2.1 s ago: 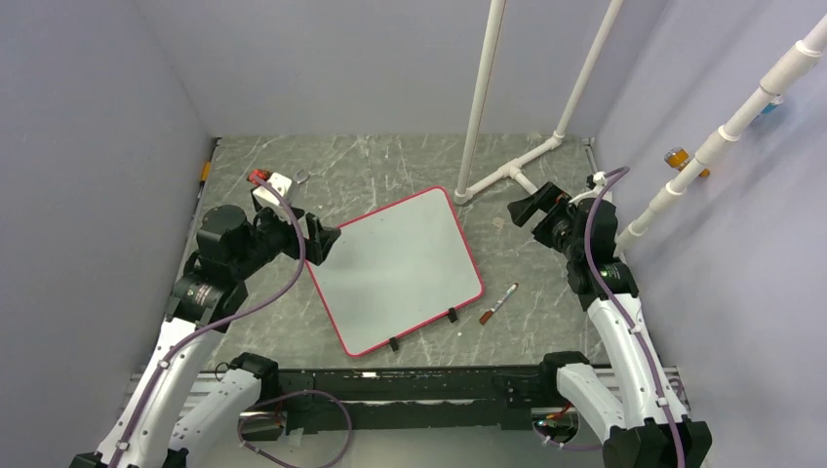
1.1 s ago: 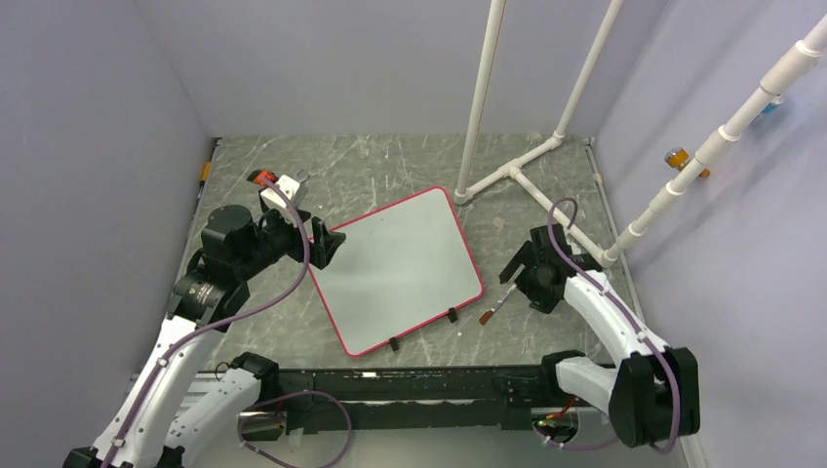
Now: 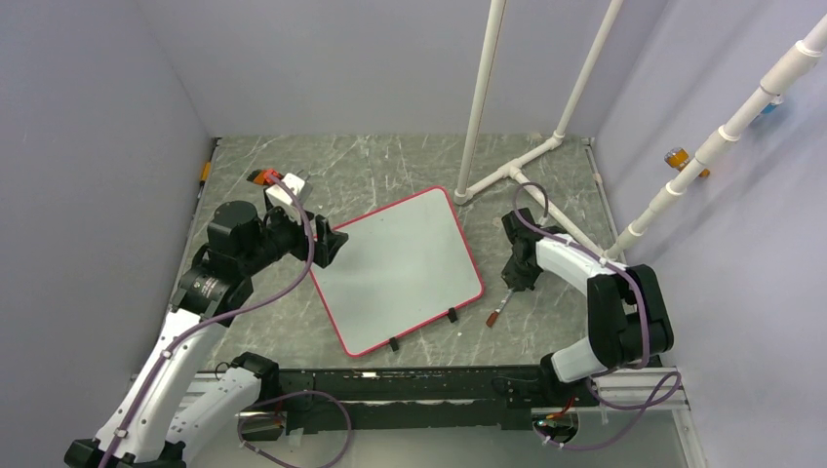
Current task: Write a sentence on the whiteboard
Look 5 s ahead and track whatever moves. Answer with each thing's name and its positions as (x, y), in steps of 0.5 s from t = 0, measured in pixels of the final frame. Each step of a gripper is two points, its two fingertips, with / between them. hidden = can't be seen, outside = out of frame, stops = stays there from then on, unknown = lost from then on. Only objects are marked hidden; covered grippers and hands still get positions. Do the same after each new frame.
white marker pen: (504, 301) (507, 266) (491, 233) (485, 215) (486, 207) (484, 204) (481, 206) (474, 207) (453, 194) (447, 208) (445, 210)
red marker cap: (492, 318) (495, 282) (476, 251) (469, 232) (468, 222) (466, 221) (463, 222) (455, 219) (431, 203) (427, 213) (424, 213)
robot's left gripper: (315, 214)/(347, 234) (335, 218)/(361, 243) (388, 226)/(407, 250) (445, 221)/(461, 234) (460, 216)/(472, 227) (466, 220)/(471, 225) (468, 224)/(470, 226) (463, 221)/(463, 222) (435, 208)/(435, 209) (431, 221)/(431, 221) (428, 218)/(428, 219)
robot's right gripper: (514, 287)/(515, 288) (530, 238)/(531, 238) (505, 209)/(506, 209) (506, 191)/(506, 192) (503, 190)/(504, 191) (500, 191)/(501, 191) (499, 190)/(499, 190) (477, 181)/(492, 196) (458, 192)/(463, 188) (453, 194)/(453, 191) (445, 209)/(446, 205)

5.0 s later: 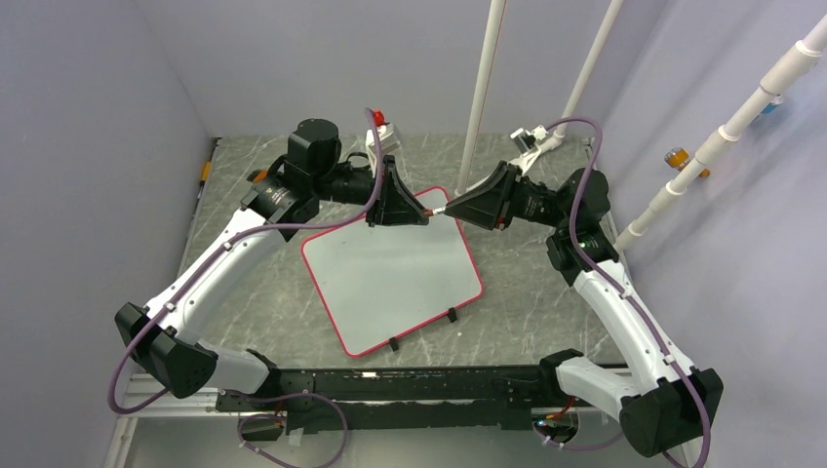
white marker pen: (445, 209) (445, 211) (441, 215) (439, 218) (436, 220) (435, 222) (432, 222) (427, 222) (431, 226) stops
red marker cap: (424, 213) (423, 215) (421, 219) (418, 222) (416, 224) (414, 225) (408, 226) (397, 225) hidden hidden hidden
robot's left gripper: (428, 218)/(428, 219) (428, 219)/(428, 220) (425, 223)/(425, 224) (422, 227)/(422, 227) (420, 229)/(420, 230) (419, 230)/(419, 231) (415, 233)/(415, 234) (403, 231)/(403, 232) (366, 234)/(366, 235) (294, 248)/(295, 248) (277, 295)/(278, 295)
robot's right gripper: (446, 208)/(446, 205) (442, 209)/(443, 206) (439, 212)/(439, 210) (436, 216)/(436, 214) (432, 219)/(433, 216) (431, 221)/(431, 219) (428, 224)/(429, 223) (434, 223)/(434, 221) (440, 222)/(440, 220) stops

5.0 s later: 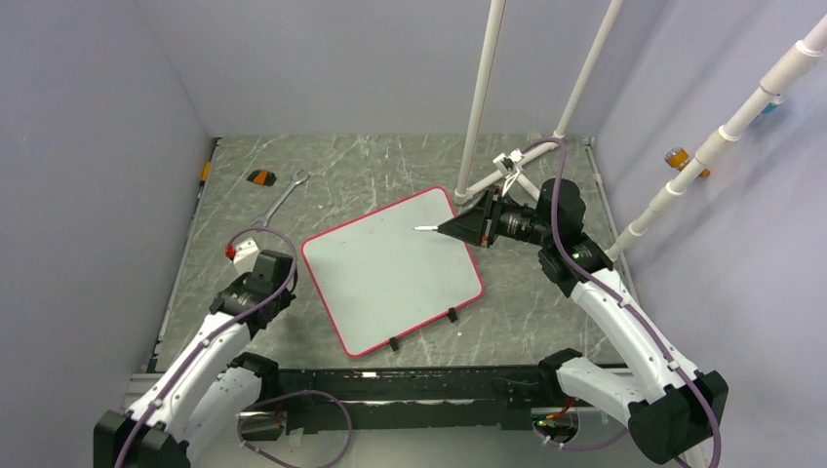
white marker pen: (435, 229) (437, 232) (440, 233) (443, 235) (444, 236) (442, 238) (440, 241) (438, 245) (436, 248) (434, 254) (408, 260)
red-framed whiteboard: (394, 270) (394, 270) (394, 270) (394, 270) (394, 270) (394, 270) (399, 271) (405, 273) (411, 274) (424, 275) (425, 275)
robot's left gripper: (277, 297)/(278, 297) (267, 299)/(278, 290) (245, 258)/(278, 239) (303, 179)/(335, 191) (356, 195)/(367, 206) (362, 216)/(368, 221) (365, 226)/(368, 228) (370, 231)/(371, 232) (383, 233)/(383, 234) (399, 232)/(399, 233) (399, 232)/(400, 233)
robot's right gripper: (439, 227)/(441, 226) (441, 229)/(442, 228) (442, 230)/(444, 229) (446, 231)/(448, 231) (447, 234)/(448, 233) (445, 235)/(447, 234) (444, 236)/(446, 235) (442, 237)/(443, 236) (438, 245)/(440, 244) (438, 252)/(440, 250) (403, 265)/(405, 263)

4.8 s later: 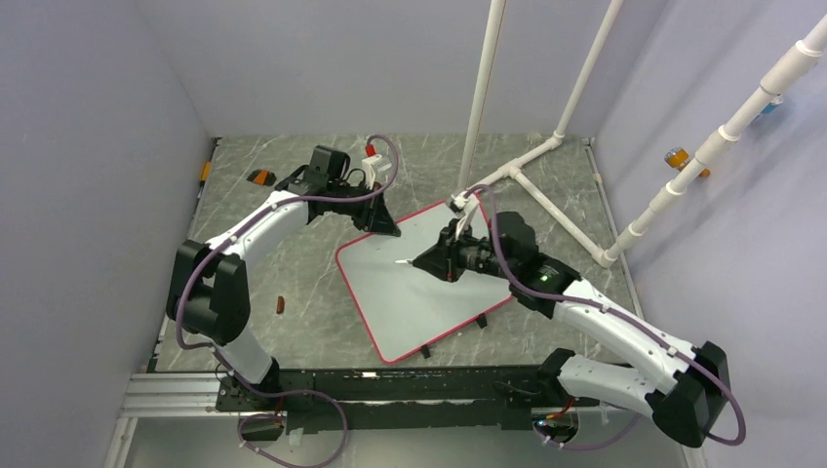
white marker pen: (415, 261) (393, 258) (383, 255) (381, 257) (377, 265) (379, 267) (384, 268) (385, 276) (379, 275) (387, 268) (390, 266)
robot's right gripper: (414, 262)/(416, 260) (385, 264)/(388, 262) (377, 254)/(380, 251) (375, 256)/(378, 254) (373, 264)/(375, 261) (378, 265)/(381, 262) (384, 266)/(387, 264) (381, 279)/(384, 277) (372, 274)/(375, 271) (383, 265)/(386, 262) (389, 267)/(392, 264)

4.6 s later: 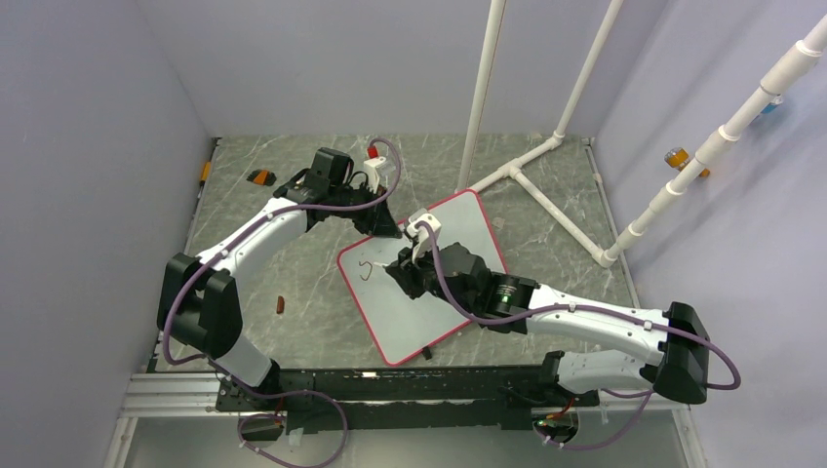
robot's right gripper: (387, 267)/(391, 264) (388, 267)/(392, 265) (387, 265)/(390, 263) (388, 266)/(391, 264) (392, 270)/(396, 268) (386, 262)/(390, 260) (391, 259)/(394, 257) (398, 266)/(401, 265) (392, 261)/(395, 259) (394, 254)/(398, 252) (402, 259)/(405, 257)

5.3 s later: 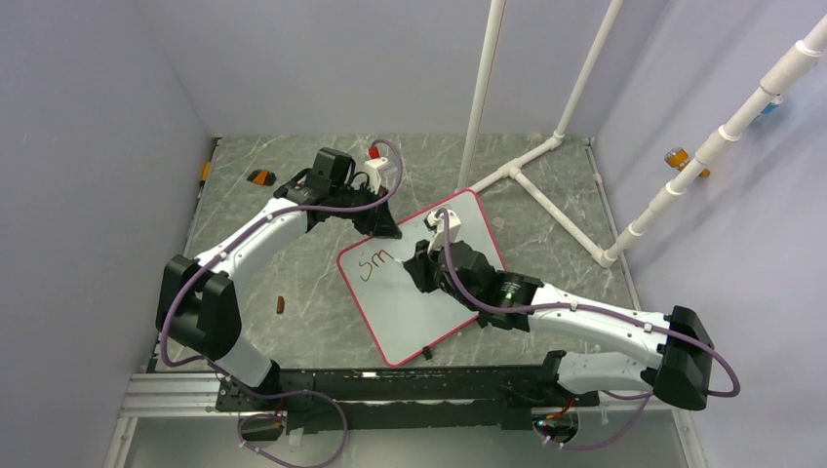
white marker pen: (408, 264) (414, 265) (413, 256) (411, 249) (414, 253) (417, 259) (408, 252) (404, 246) (409, 246) (416, 242) (423, 237)
robot's right gripper: (407, 262)/(410, 261) (412, 264)/(416, 262) (410, 255)/(413, 254) (409, 246)/(412, 245) (414, 252)/(418, 251) (419, 257)/(422, 256) (403, 248)/(406, 247) (401, 242)/(405, 240) (407, 242)/(411, 241) (412, 240)/(416, 239) (425, 232)/(429, 231)

